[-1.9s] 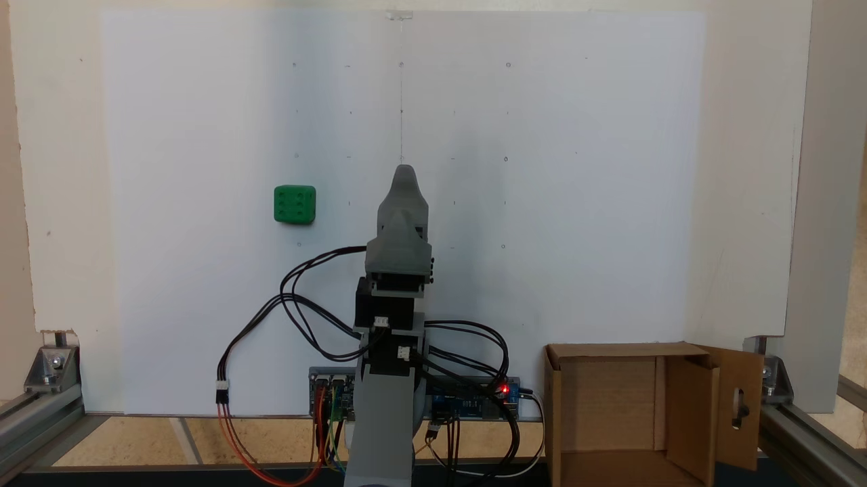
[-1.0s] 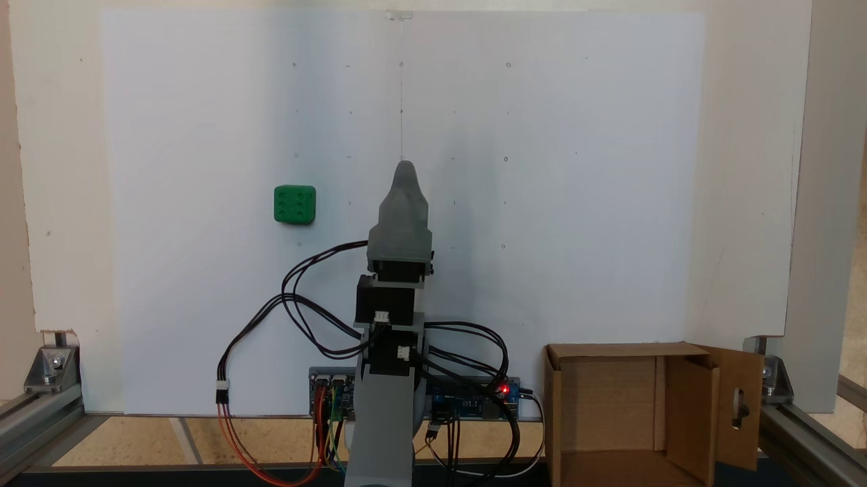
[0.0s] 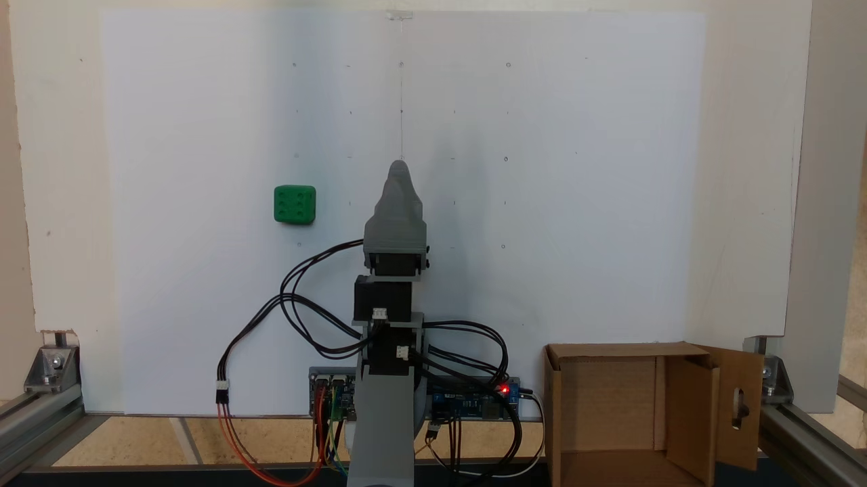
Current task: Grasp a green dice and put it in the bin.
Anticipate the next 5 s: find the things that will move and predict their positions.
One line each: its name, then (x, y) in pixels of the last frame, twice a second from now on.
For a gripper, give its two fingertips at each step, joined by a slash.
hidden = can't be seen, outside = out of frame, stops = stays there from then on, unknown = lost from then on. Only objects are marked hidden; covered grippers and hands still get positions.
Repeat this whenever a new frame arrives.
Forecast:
gripper: (392, 191)/(395, 179) (385, 115)/(384, 127) (352, 142)/(341, 185) (328, 209)/(326, 267) (296, 173)/(293, 235) (265, 166)/(267, 226) (286, 173)/(285, 228) (275, 164)/(274, 219) (289, 170)/(287, 224) stops

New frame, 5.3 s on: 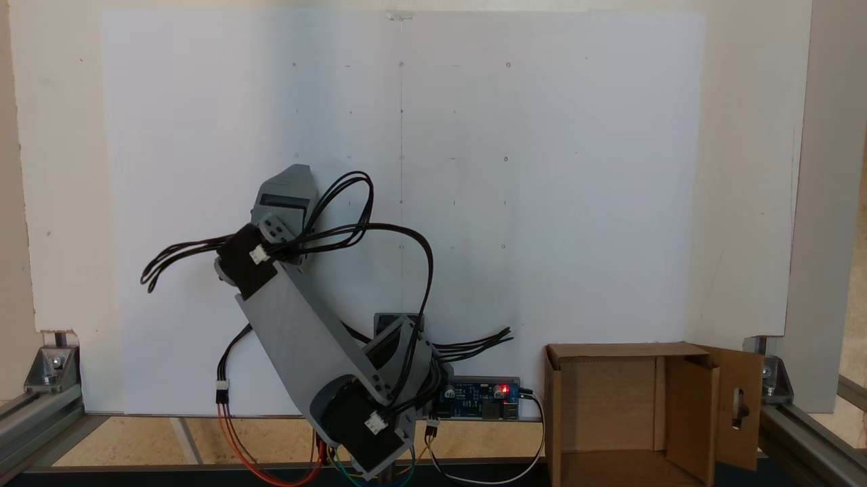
green dice: hidden hidden hidden hidden hidden (496, 179) (546, 276) (610, 398) (642, 387) stops
gripper: (295, 167)/(291, 218) (295, 169)/(292, 219) (293, 168)/(290, 215) (300, 182)/(297, 206) (296, 157)/(287, 184) (484, 137)/(460, 158) (668, 340)/(633, 342) (656, 408)/(620, 408) (813, 421)/(729, 405) (560, 130)/(524, 168) (373, 113)/(380, 144)

